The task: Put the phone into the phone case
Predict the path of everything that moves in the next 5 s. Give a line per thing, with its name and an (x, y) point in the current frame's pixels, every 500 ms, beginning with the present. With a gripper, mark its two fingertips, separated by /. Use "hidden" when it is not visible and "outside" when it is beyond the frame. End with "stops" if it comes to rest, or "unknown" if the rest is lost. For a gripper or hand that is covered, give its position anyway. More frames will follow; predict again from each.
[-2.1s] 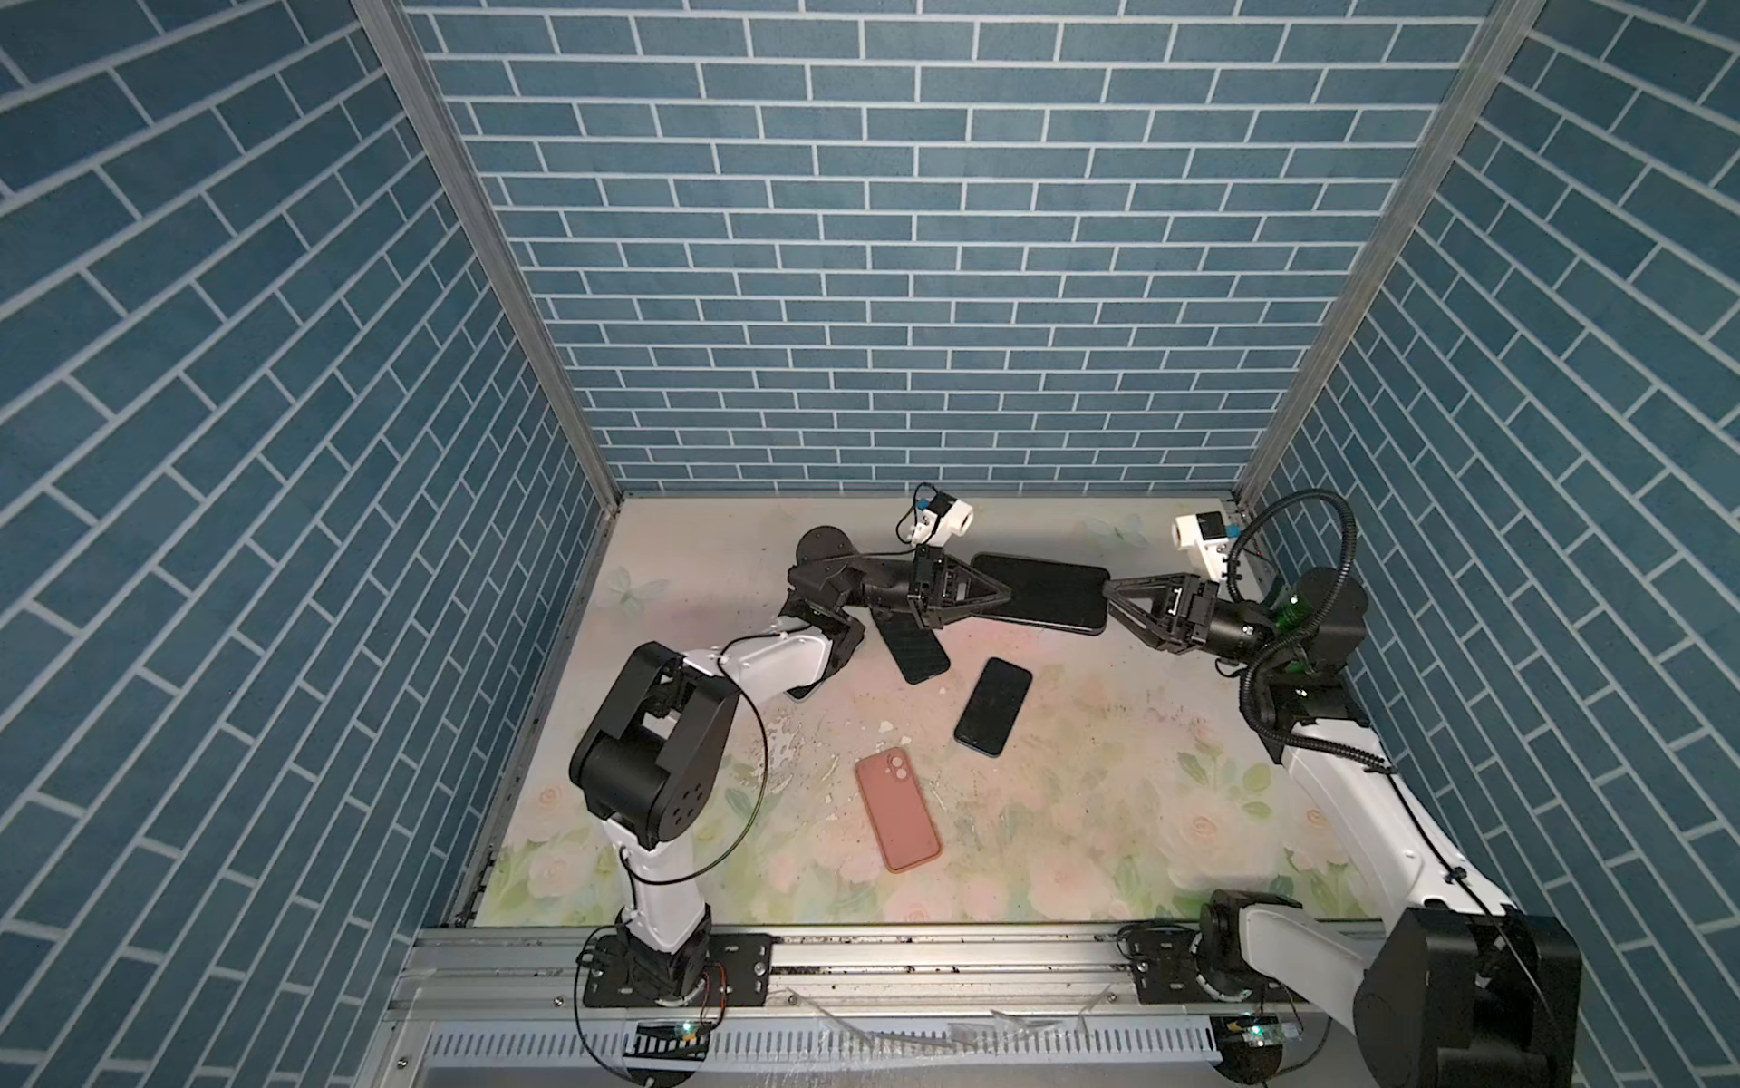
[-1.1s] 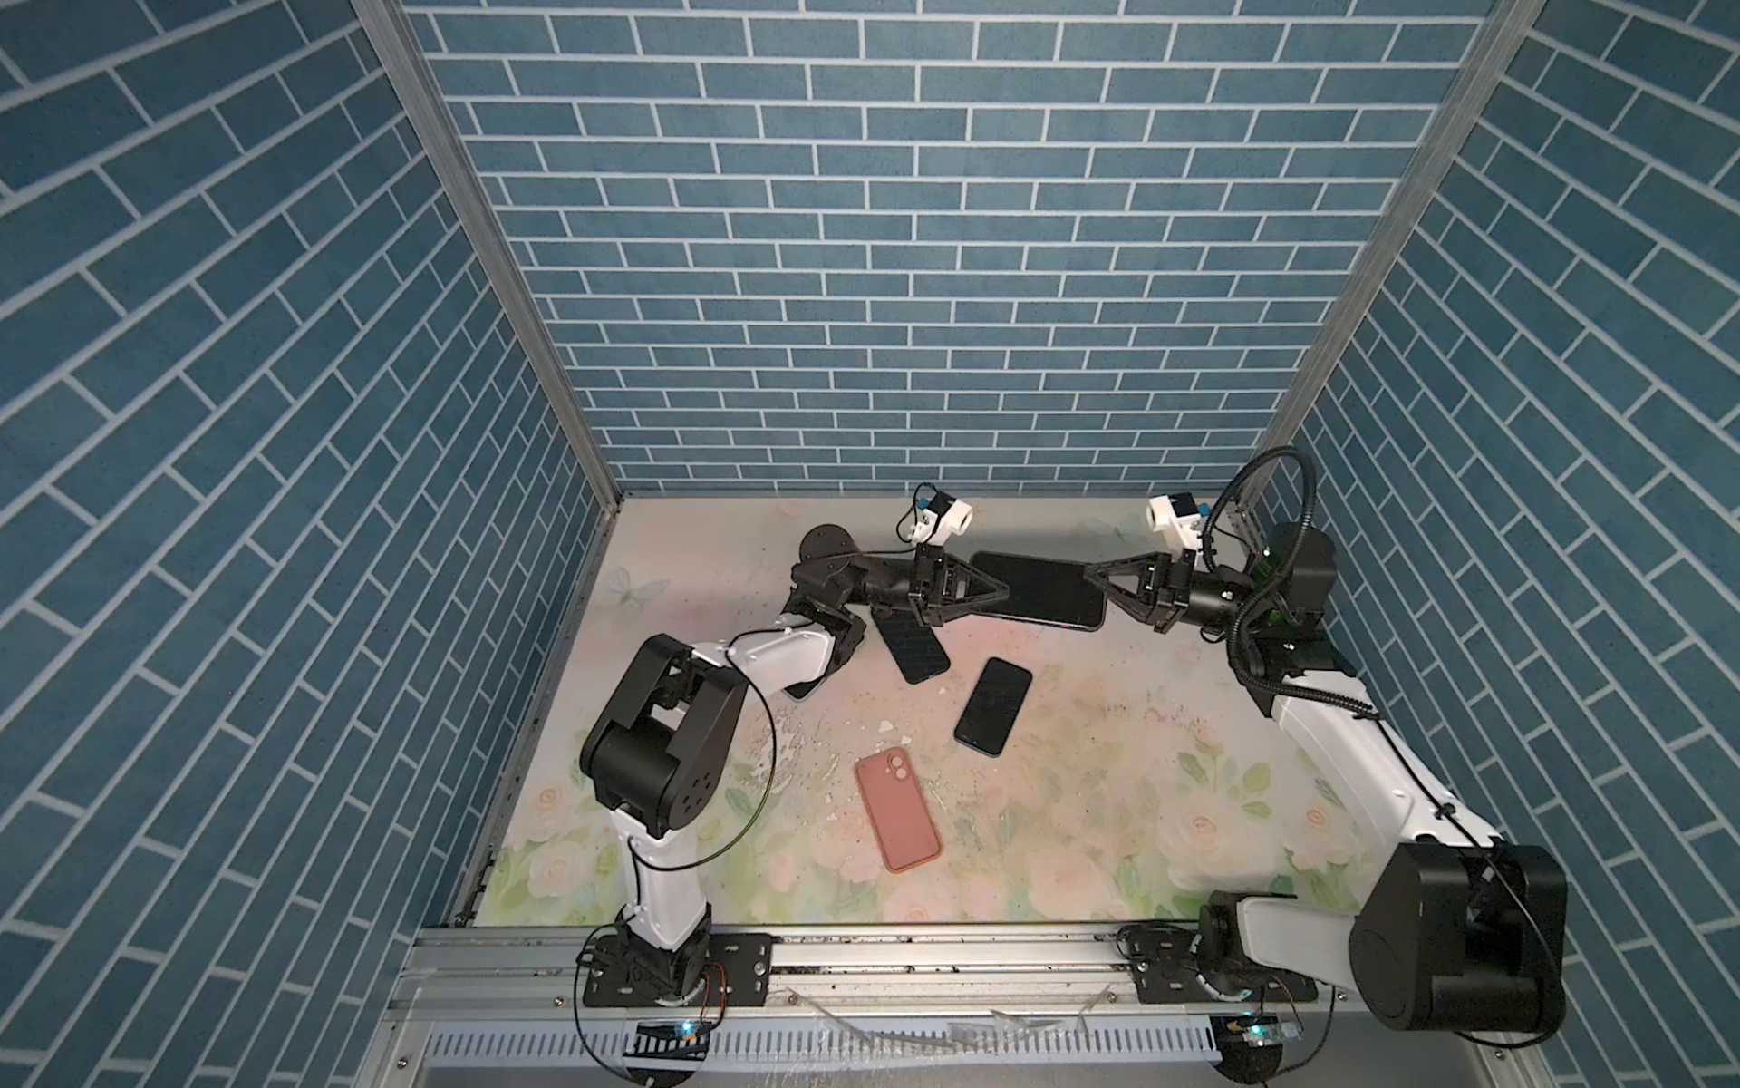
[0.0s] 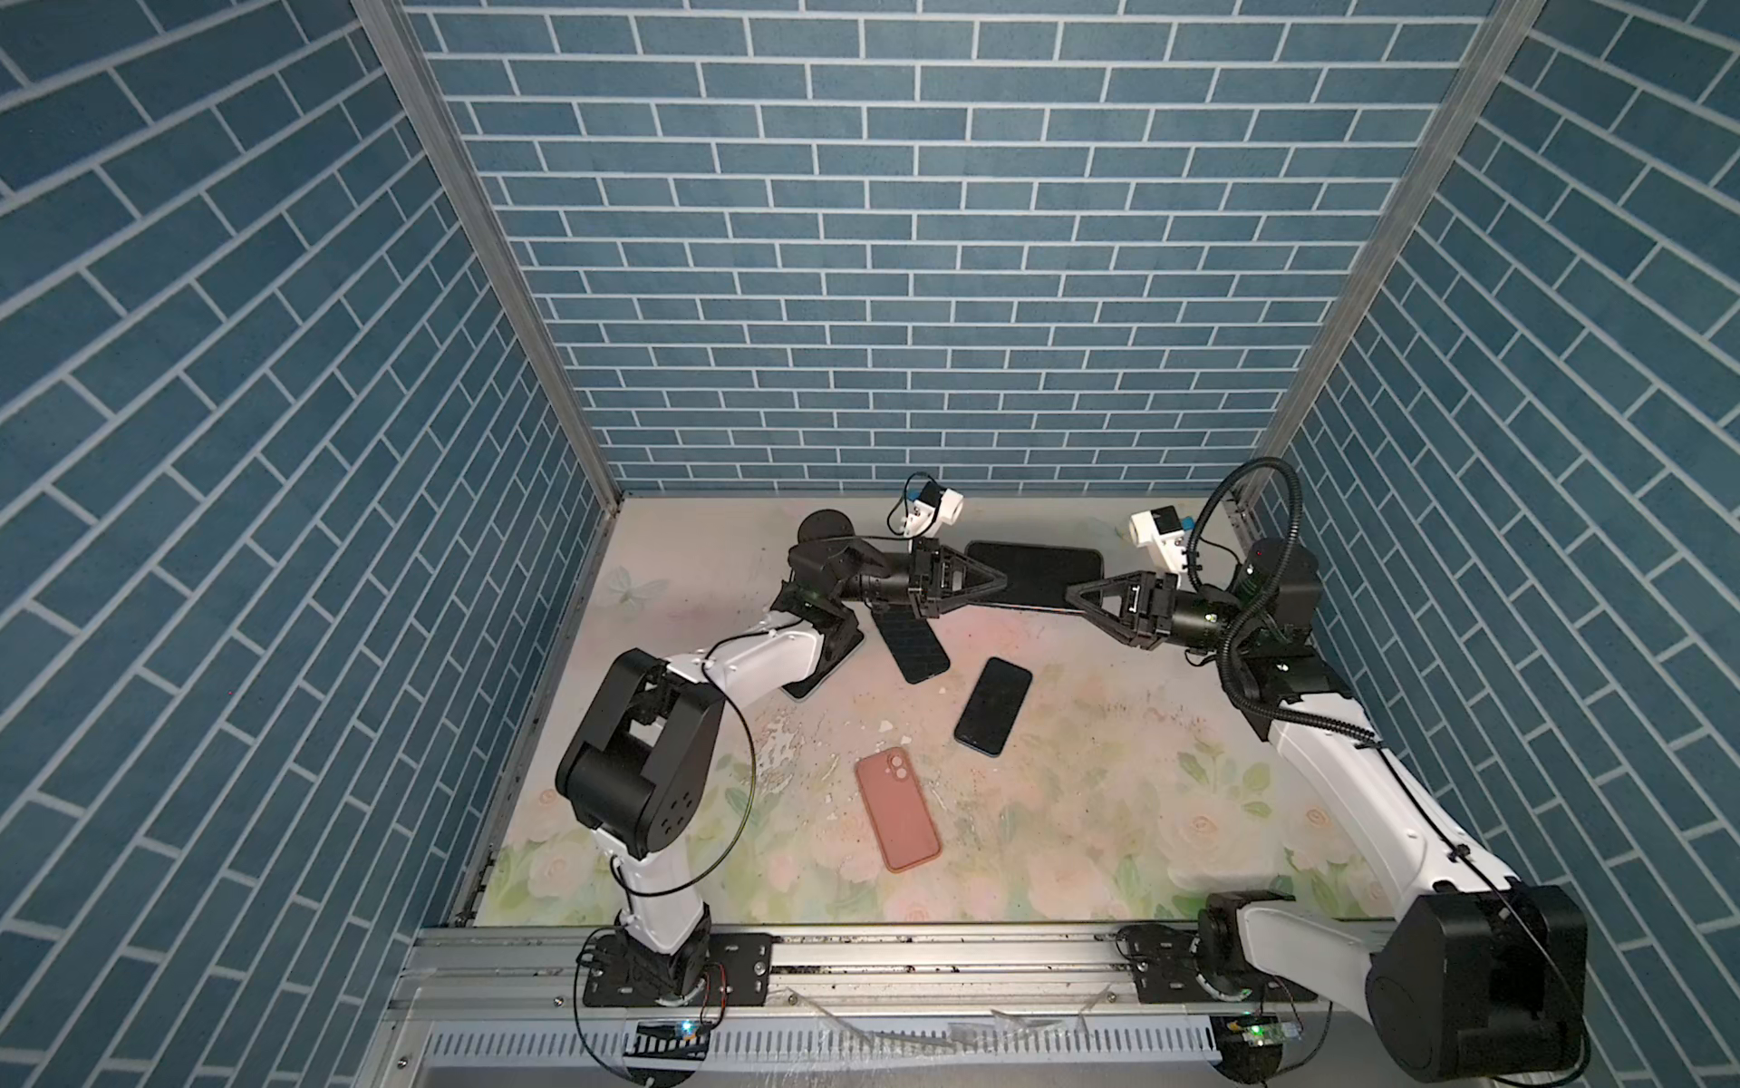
black phone: (1033, 577) (1030, 583) (1027, 589) (1021, 597) (1012, 607) (1000, 623) (989, 639) (948, 639) (895, 648) (845, 676) (814, 694)
robot's left gripper: (1003, 582)/(1003, 580) (1001, 587)/(1001, 584) (996, 598)/(997, 596) (994, 600)/(994, 597) (984, 608)/(985, 608) (976, 627)/(977, 626) (964, 619)/(970, 615) (856, 605)/(891, 596) (792, 712)/(830, 686) (798, 764)/(814, 731) (800, 748)/(814, 718)
robot's right gripper: (1070, 590)/(1068, 596) (1070, 597)/(1069, 599) (1070, 580)/(1073, 588) (1061, 583)/(1062, 584) (1048, 586)/(1048, 588) (1006, 602)/(1004, 603) (996, 612)/(996, 612) (963, 586)/(964, 587) (909, 612)/(911, 613) (848, 642)/(850, 644) (821, 668)/(824, 670)

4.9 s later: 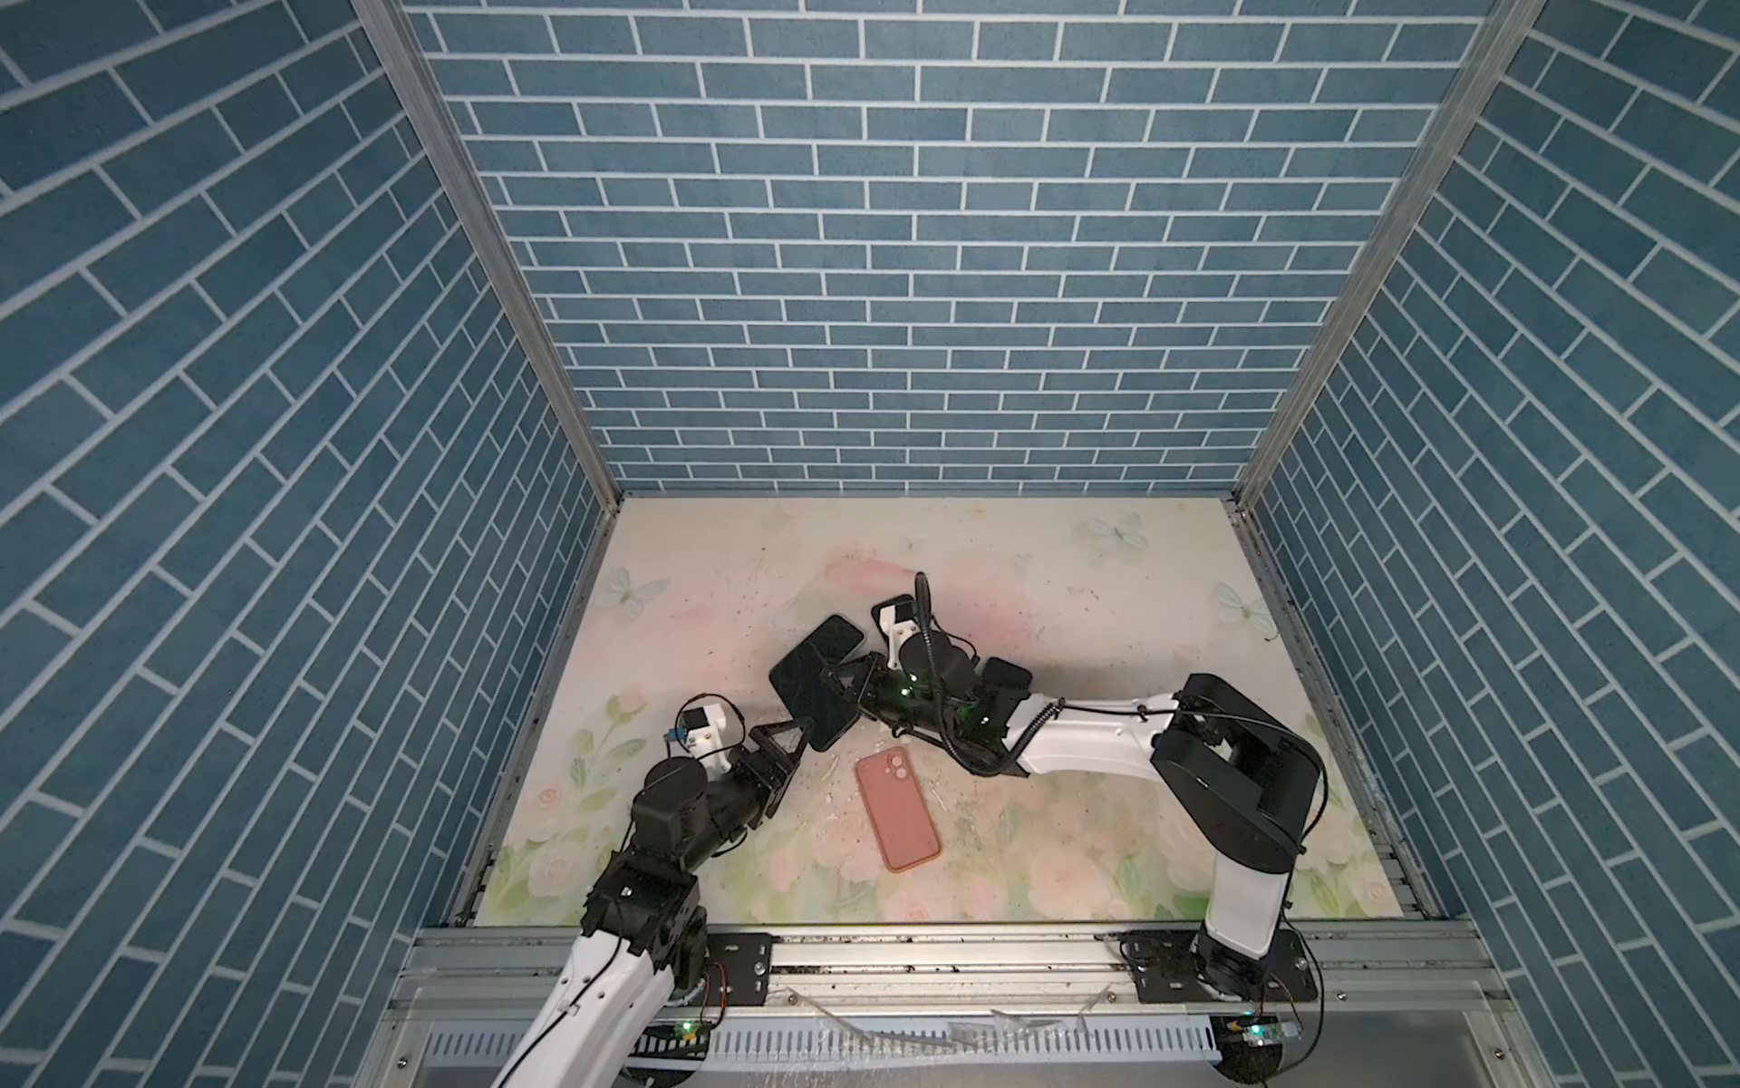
black phone: (816, 696) (805, 685) (797, 666) (834, 678) (859, 685) (857, 693) (845, 712) (834, 731) (822, 744) (812, 748) (801, 753)
robot's left gripper: (798, 756)/(813, 724) (810, 722)/(820, 702) (810, 687)/(811, 682) (828, 703)/(829, 701) (858, 711)/(860, 709) (850, 699)/(851, 697) (848, 690)/(849, 688) (770, 630)/(814, 620) (680, 655)/(752, 644) (691, 666)/(761, 655) (704, 671)/(773, 660)
robot's right gripper: (825, 670)/(827, 672) (815, 664)/(817, 666) (812, 647)/(814, 649) (833, 627)/(841, 635) (847, 656)/(850, 659) (854, 673)/(858, 677) (855, 668)/(856, 670) (852, 696)/(855, 697) (810, 752)/(813, 753) (798, 752)/(802, 754) (803, 749)/(816, 756)

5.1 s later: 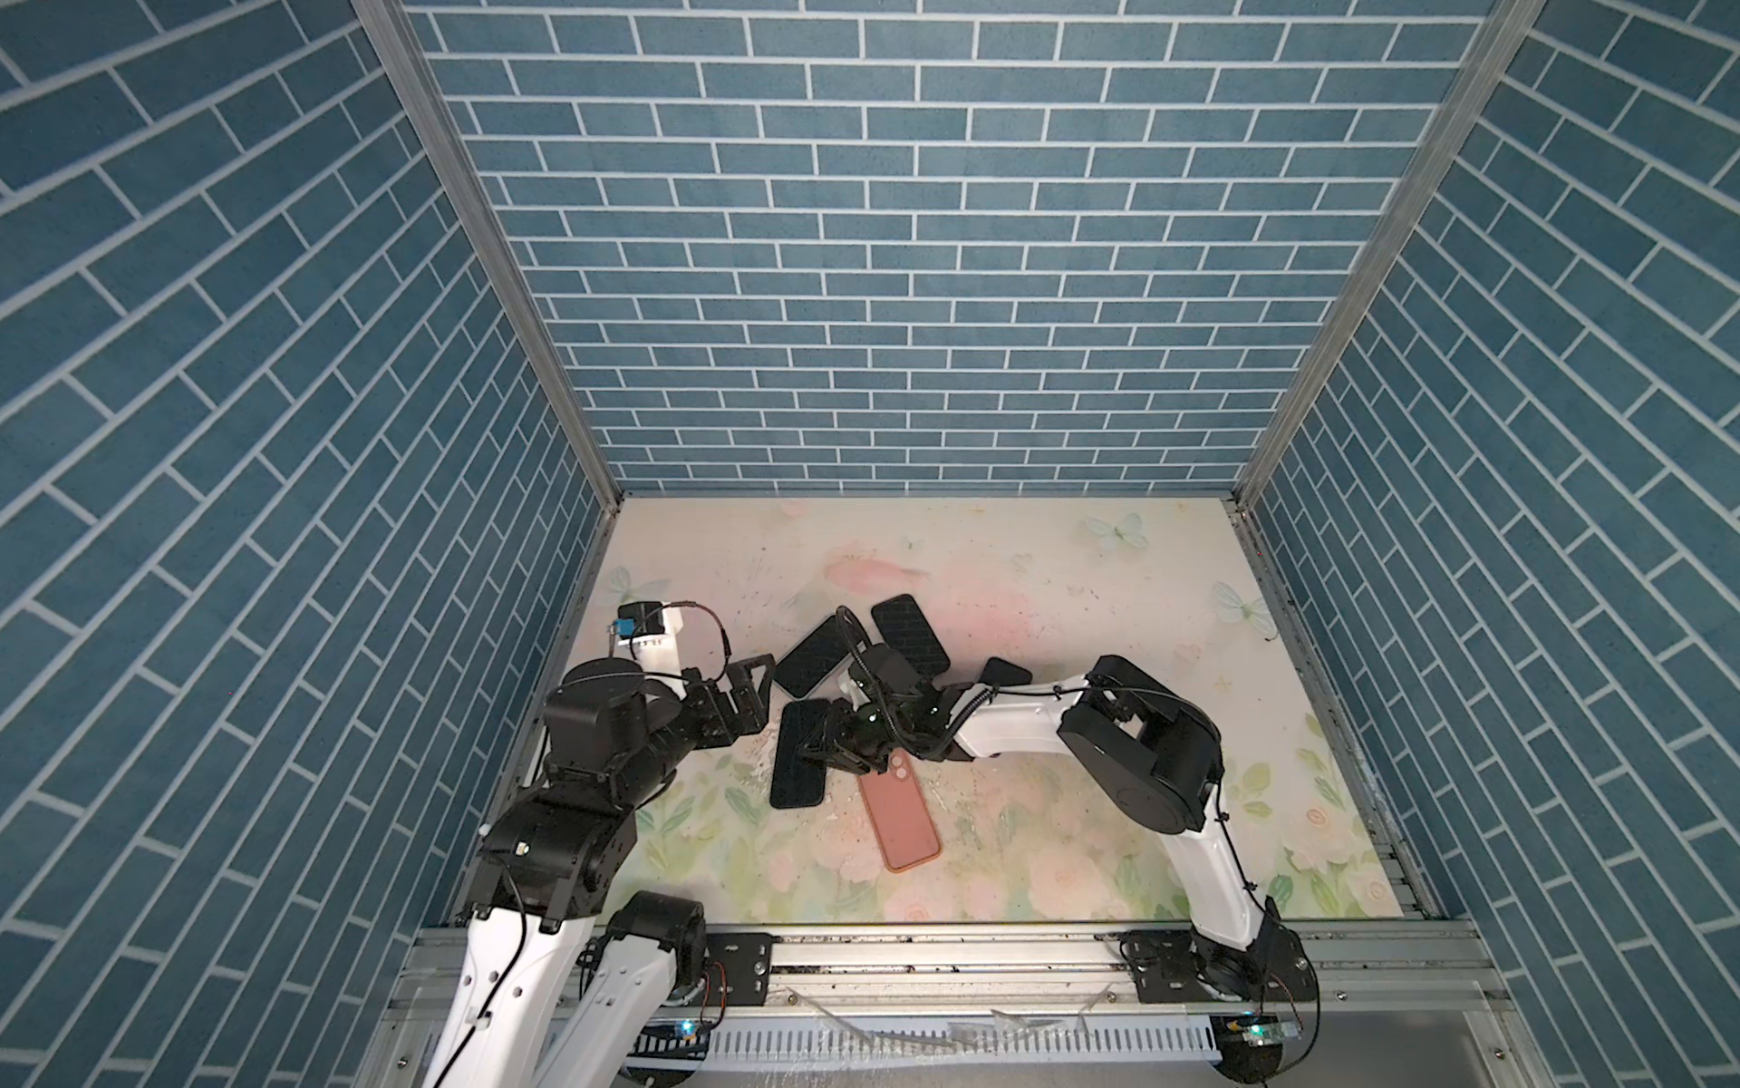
robot's left gripper: (705, 671)/(774, 660) (703, 676)/(773, 669) (700, 686)/(762, 672) (855, 721)/(918, 728) (929, 709)/(980, 709) (950, 750)/(1001, 731) (963, 745)/(1010, 717) (962, 741)/(1009, 714) (954, 733)/(1003, 714) (950, 734)/(1001, 719) (912, 706)/(968, 692)
robot's right gripper: (802, 748)/(816, 756) (820, 735)/(846, 744) (922, 637)/(956, 638) (1061, 708)/(1109, 725) (1042, 685)/(1079, 711) (1014, 631)/(1055, 643) (998, 649)/(1030, 661) (1009, 670)/(1033, 680) (1008, 666)/(1022, 674) stops

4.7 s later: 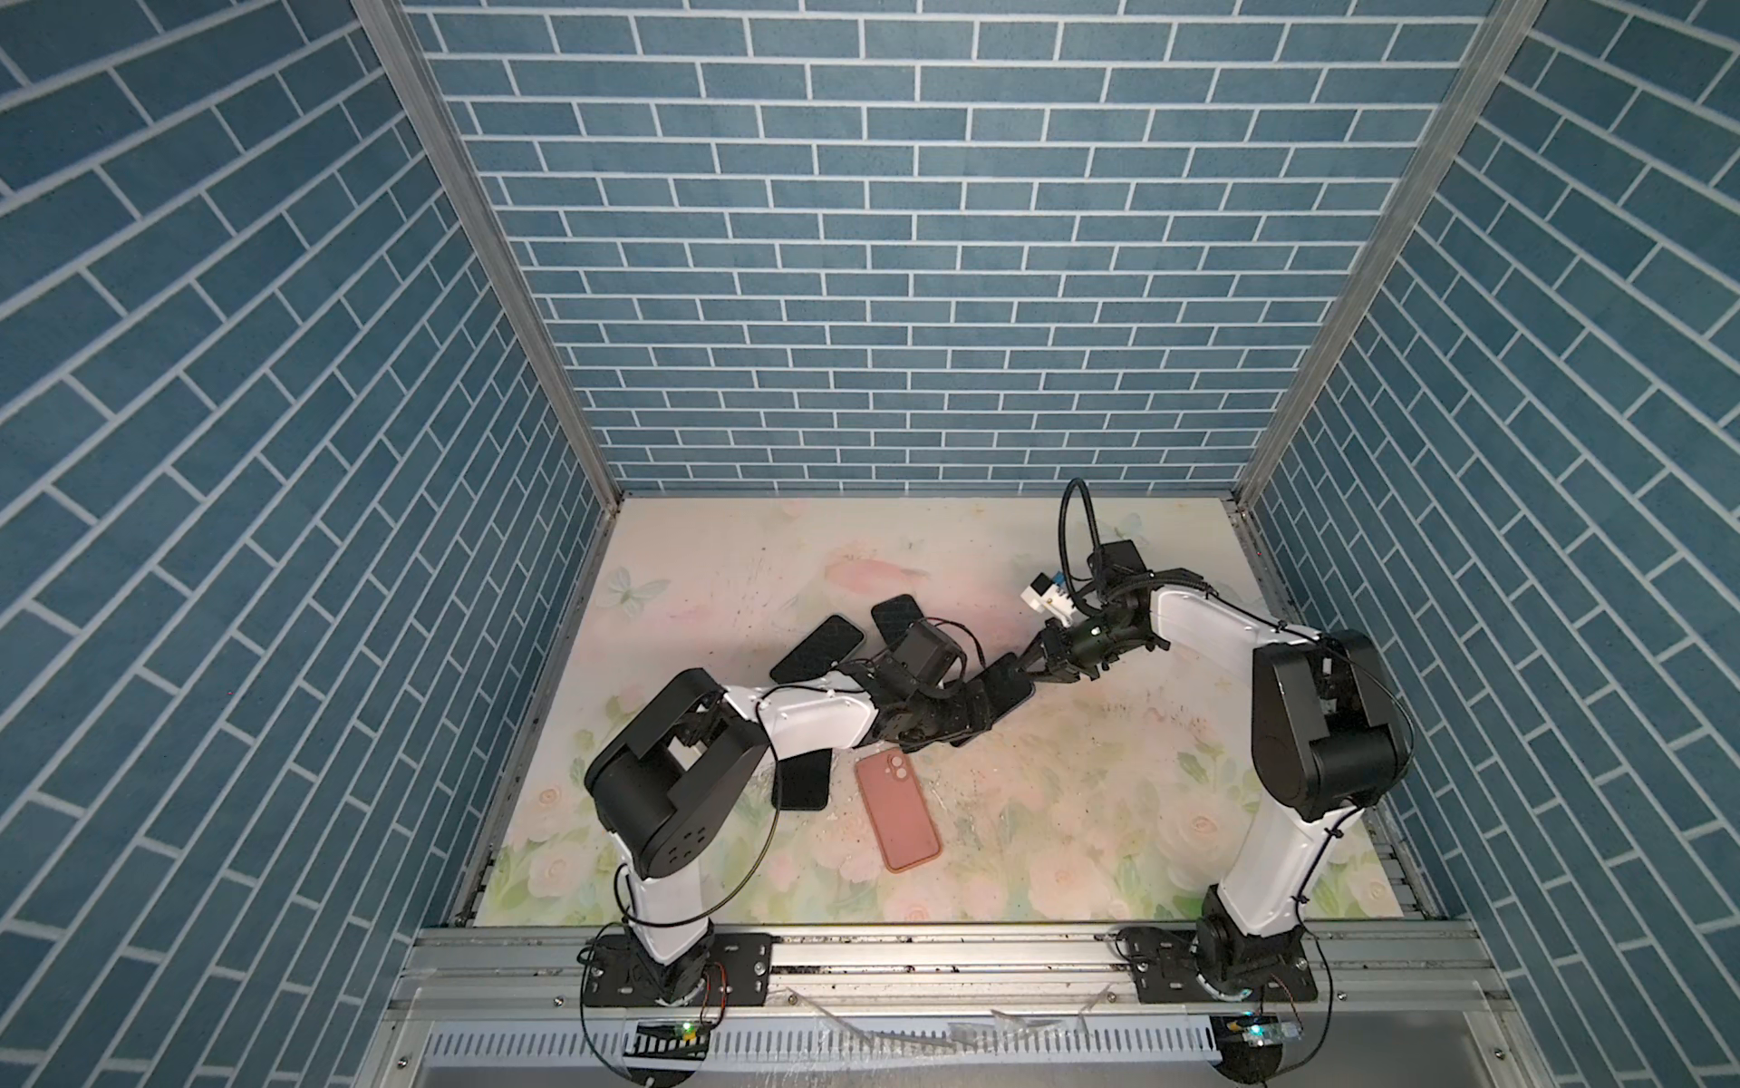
black phone with blue edge: (990, 696) (995, 656) (994, 616) (991, 602) (991, 602) (992, 621) (991, 631) (1005, 626) (1034, 647) (1053, 694) (1076, 696)
robot's left gripper: (944, 731)/(994, 716) (891, 673)/(944, 658) (942, 630)/(965, 616) (962, 607)/(967, 600) (967, 598)/(967, 596) (969, 624)/(969, 623) (967, 632)/(969, 630) (926, 642)/(940, 626) (857, 766)/(899, 765) (876, 785)/(918, 782) (908, 788)/(924, 786)
robot's right gripper: (1009, 676)/(1011, 677) (1031, 639)/(1032, 640) (1036, 603)/(1037, 605) (1036, 594)/(1036, 595) (1037, 582)/(1036, 586) (1029, 597)/(1027, 601) (1019, 611)/(1018, 613) (1036, 589)/(1035, 591) (1062, 631)/(1063, 632) (1078, 672)/(1080, 673) (1106, 676)/(1108, 677)

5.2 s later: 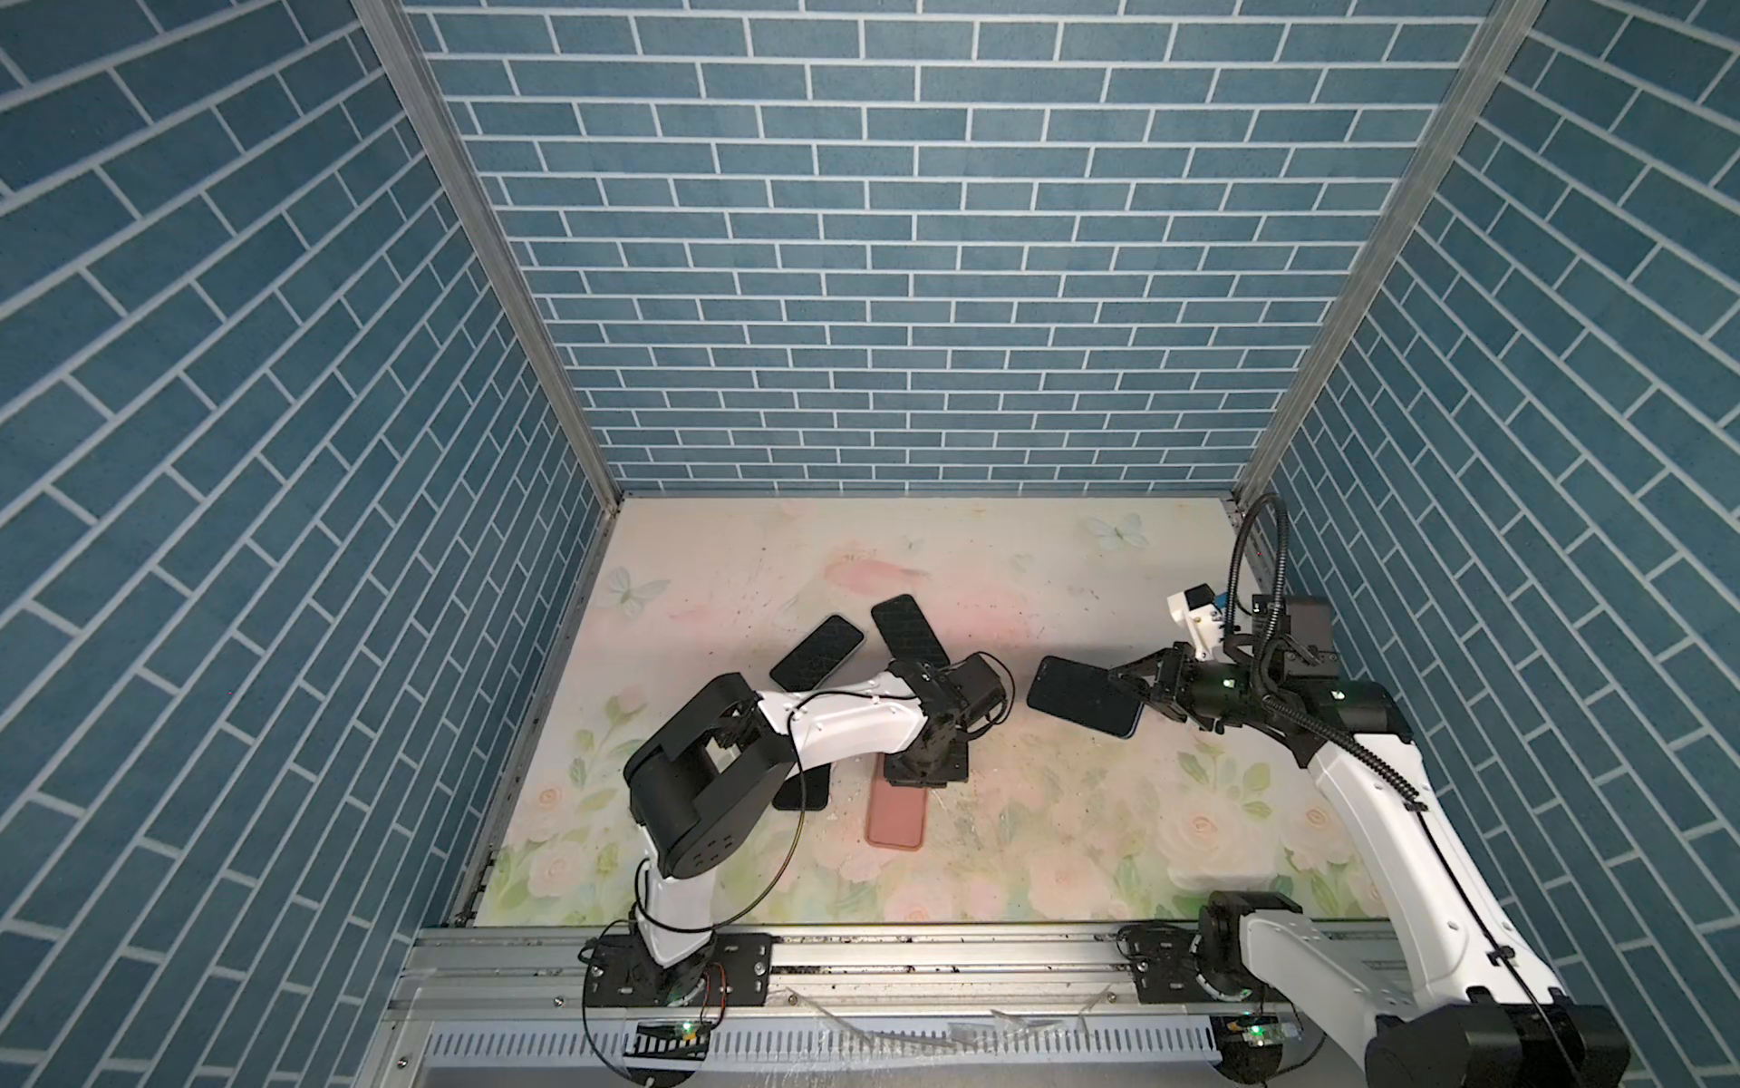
black phone with blue edge: (1085, 696) (1131, 680) (1141, 683) (1142, 683) (1128, 683) (1044, 743) (979, 775) (958, 778) stops
pink phone case: (900, 792) (919, 778) (955, 786) stops
robot's left gripper: (929, 777)/(932, 777) (957, 774)/(958, 774) (983, 802)/(983, 804) (968, 823)/(968, 828) (967, 704)/(981, 768) (836, 624)/(902, 658) (877, 762)/(930, 763) (890, 783)/(939, 772) stops
robot's right gripper: (1113, 675)/(1115, 676) (1161, 663)/(1163, 665) (1171, 669)/(1174, 672) (1172, 669)/(1174, 672) (1160, 668)/(1162, 671) (1068, 718)/(1070, 720) (995, 747)/(997, 748) (975, 753)/(977, 754) (971, 764)/(974, 765) (974, 773)/(976, 774) (976, 774)/(984, 777)

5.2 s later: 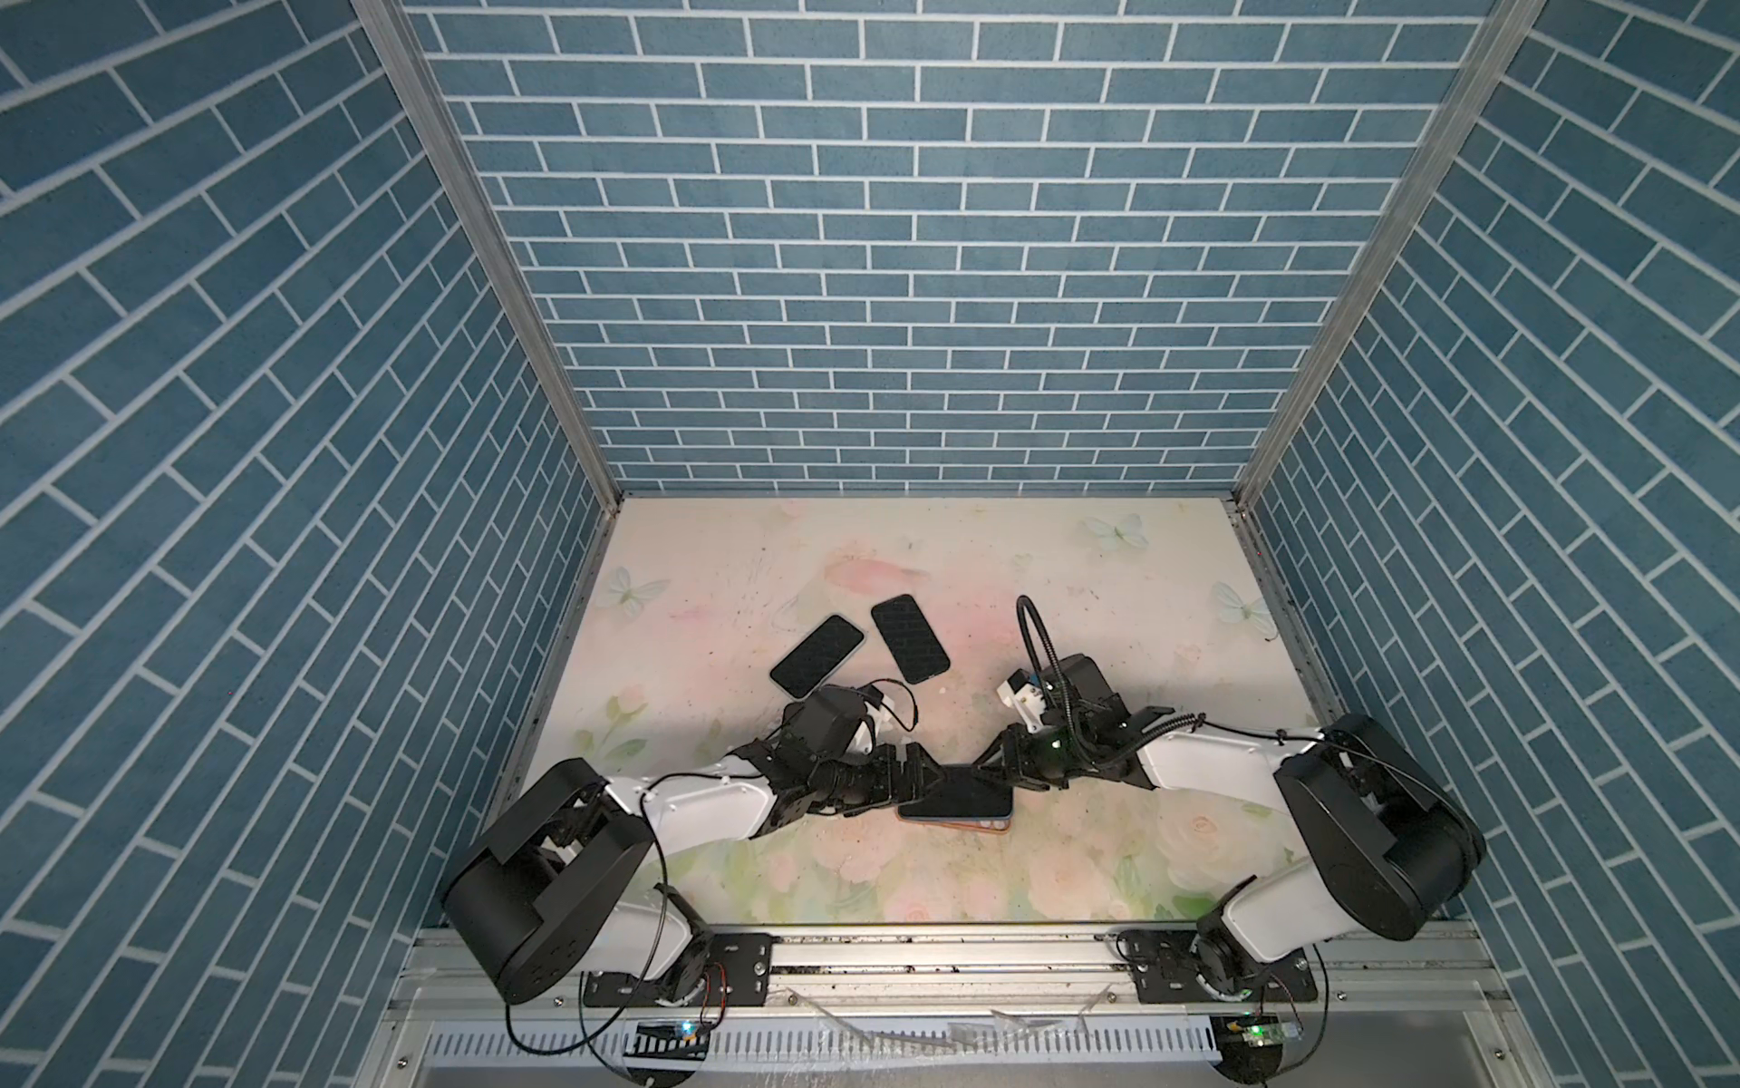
robot's right gripper: (978, 772)/(989, 776) (1004, 776)/(1025, 780) (1008, 778)/(1039, 781) (1013, 799)/(1035, 800) (997, 802)/(1010, 802) (999, 804)/(1010, 805) (987, 804)/(1014, 804) (997, 794)/(1030, 801) (973, 789)/(997, 796) (979, 776)/(993, 780) (979, 777)/(982, 778)

